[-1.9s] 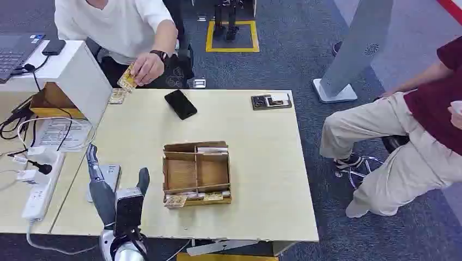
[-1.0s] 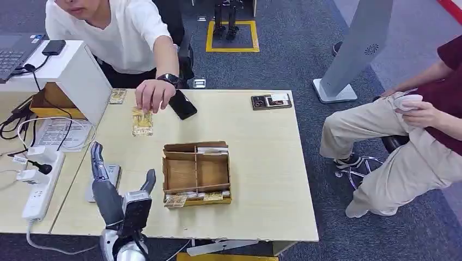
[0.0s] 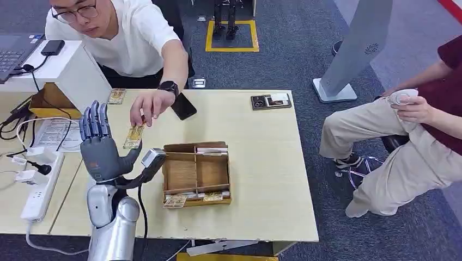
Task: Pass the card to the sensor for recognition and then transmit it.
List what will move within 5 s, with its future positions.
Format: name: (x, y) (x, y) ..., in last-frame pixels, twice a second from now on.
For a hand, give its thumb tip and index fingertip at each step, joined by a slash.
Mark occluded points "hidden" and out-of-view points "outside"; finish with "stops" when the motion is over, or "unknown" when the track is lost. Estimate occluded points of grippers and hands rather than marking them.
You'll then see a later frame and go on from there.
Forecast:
yellow printed card: (134, 136) (125, 126) (126, 127) (126, 126) (112, 126) (92, 136) (72, 145) (63, 152) (62, 156) (68, 167) (83, 175)
white handheld controller: (404, 99) (406, 97) (404, 97) (416, 112) (436, 137) (439, 148) (443, 160) (437, 167) (426, 172) (418, 174) (414, 172)
robot hand: (139, 143)/(105, 104) (128, 133)/(126, 125) (124, 129)/(123, 124) (123, 129)/(123, 124) (110, 128)/(109, 123) (90, 137)/(88, 133) (71, 147)/(67, 143) (63, 153)/(58, 149) (62, 156)/(58, 152) (71, 167)/(65, 162) (86, 176)/(80, 170)
human hand on the left: (139, 118)/(134, 126) (131, 110)/(127, 119) (139, 118)/(142, 124) (130, 115)/(131, 121) (130, 115)/(131, 123) (130, 115)/(132, 123) (130, 115)/(132, 123) (122, 125)/(124, 133) (110, 142)/(111, 148) (104, 153)/(101, 162) (106, 152)/(101, 166)
human hand on the right: (410, 96)/(398, 99) (411, 93)/(399, 97) (410, 94)/(398, 97) (424, 110)/(413, 115) (442, 130)/(436, 141) (445, 140)/(439, 153) (447, 150)/(441, 165) (440, 157)/(435, 173) (425, 163)/(422, 179) (415, 165)/(414, 181) (412, 164)/(408, 179)

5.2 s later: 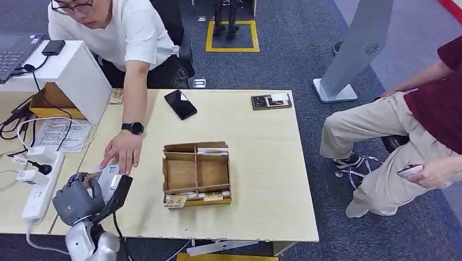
yellow printed card: (90, 179) (101, 179) (107, 180) (108, 178) (108, 178) (106, 160) (109, 143) (117, 130) (126, 116) (127, 104) (121, 97)
white handheld controller: (412, 172) (404, 174) (403, 173) (403, 172) (418, 154) (420, 125) (419, 109) (414, 110) (409, 112) (414, 110) (435, 105)
robot hand: (92, 180)/(86, 174) (103, 180)/(99, 173) (112, 181)/(108, 174) (113, 180)/(110, 173) (113, 180)/(110, 173) (109, 161)/(107, 155) (111, 148)/(105, 139) (122, 145)/(106, 128) (132, 142)/(106, 116) (140, 140)/(106, 109) (145, 138)/(108, 109)
human hand on the left: (106, 152)/(100, 168) (107, 155)/(105, 169) (108, 154)/(106, 170) (108, 154)/(107, 169) (108, 154)/(107, 169) (112, 144)/(122, 160) (116, 133)/(131, 148) (120, 120)/(131, 132) (125, 106)/(131, 115) (123, 94)/(124, 102) (115, 89)/(114, 98)
human hand on the right: (411, 164)/(406, 178) (402, 166)/(400, 180) (402, 165)/(398, 179) (403, 164)/(398, 178) (421, 147)/(411, 159) (426, 121)/(415, 128) (427, 106)/(414, 109) (422, 107)/(409, 110) (416, 108)/(403, 111) (421, 106)/(408, 109) (441, 100)/(427, 101)

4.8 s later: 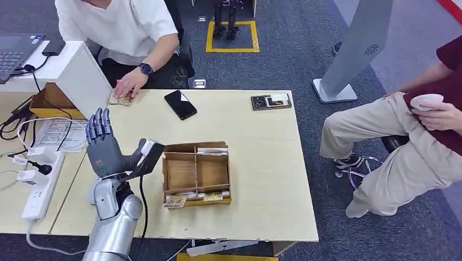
yellow printed card: (121, 98) (121, 97) (117, 90) (118, 91) hidden hidden hidden hidden (121, 97) stops
white handheld controller: (427, 105) (447, 105) (450, 100) (451, 98) (450, 96) (448, 94) (436, 90) (422, 90) (415, 92) stops
robot hand: (143, 139)/(107, 109) (148, 136)/(109, 110) (147, 137)/(110, 111) (159, 149)/(118, 117) (168, 158)/(135, 122) (178, 167)/(152, 128) (190, 171)/(172, 131) (203, 175)/(195, 135) (210, 176)/(208, 134) (211, 178)/(211, 136) (210, 169)/(212, 152)
human hand on the left: (117, 87)/(114, 97) (111, 92)/(113, 100) (112, 84)/(108, 89) (116, 77)/(109, 84) (115, 84)/(110, 92) (113, 90)/(112, 100) stops
human hand on the right: (433, 103)/(419, 105) (452, 95)/(438, 97) (456, 90)/(443, 90) (457, 88)/(444, 89) (453, 88)/(439, 88) (449, 87)/(434, 88) (440, 83)/(425, 87) (424, 83)/(409, 85) (416, 84)/(400, 87) stops

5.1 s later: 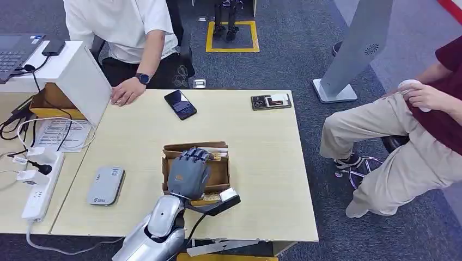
yellow printed card: (214, 155) (217, 174) (217, 173) (217, 173) hidden hidden hidden hidden hidden (211, 169) (210, 167)
white handheld controller: (414, 94) (414, 95) (418, 94) (438, 89) (445, 91) (447, 97) (450, 101) (452, 101) (455, 100) (456, 102) (453, 105)
robot hand: (209, 167)/(212, 156) (212, 171)/(213, 163) (212, 173)/(211, 161) (213, 177)/(208, 142) (207, 177)/(204, 137) (199, 176)/(199, 137) (194, 176)/(195, 138) (195, 182)/(193, 143) (196, 188)/(192, 148) (196, 194)/(191, 154) (194, 199)/(192, 159)
human hand on the left: (113, 90)/(113, 102) (113, 90)/(113, 102) (119, 81)/(118, 93) (197, 112)/(201, 115) (212, 136)/(217, 140) (206, 155)/(211, 163) (202, 171)/(208, 181) (202, 169)/(210, 179) (203, 167)/(213, 178) (204, 166)/(215, 176) (206, 165)/(215, 175)
human hand on the right: (414, 85)/(399, 88) (416, 87)/(401, 90) (419, 86)/(403, 88) (441, 81)/(425, 83) (449, 85)/(433, 89) (451, 92)/(435, 98) (453, 97)/(437, 105) (455, 97)/(440, 103) (458, 96)/(444, 102) (458, 97)/(444, 103) (456, 100)/(441, 107)

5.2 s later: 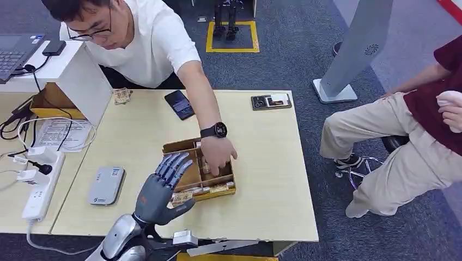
yellow printed card: (210, 166) (209, 164) (211, 165) (210, 154) (210, 145) (211, 147) (212, 148) stops
pale printed card: (182, 198) (183, 198) (186, 198) (186, 197) (186, 196) (186, 194) (186, 191) (180, 169) (170, 134) (150, 104) (135, 80)
white handheld controller: (452, 107) (452, 109) (445, 109) (442, 110) (441, 109) (444, 102) (447, 94) (441, 87) (430, 80) (435, 82) (439, 84)
robot hand: (193, 200)/(192, 162) (191, 203)/(191, 164) (189, 205)/(193, 167) (190, 202)/(194, 177) (192, 199)/(195, 186) (194, 195)/(195, 184) (196, 191)/(195, 183) (187, 167)/(185, 161) (169, 130)/(170, 124) (178, 133)/(162, 108) (185, 134)/(155, 94)
human hand on the left: (206, 164)/(215, 174) (209, 163)/(218, 174) (212, 163)/(219, 174) (214, 150)/(215, 160) (216, 140)/(213, 148) (218, 142)/(219, 150) (221, 143)/(225, 152) (205, 138)/(212, 149) (178, 129)/(186, 142) (155, 96)/(155, 105) (136, 70)/(130, 75)
human hand on the right: (455, 101)/(440, 109) (455, 102)/(440, 110) (448, 102)/(433, 106) (445, 102)/(430, 106) (444, 100)/(429, 104) (448, 92)/(433, 95) (451, 85)/(437, 86) (446, 78)/(431, 79) (435, 71)/(419, 73) (441, 75)/(426, 75) (446, 78)/(431, 77)

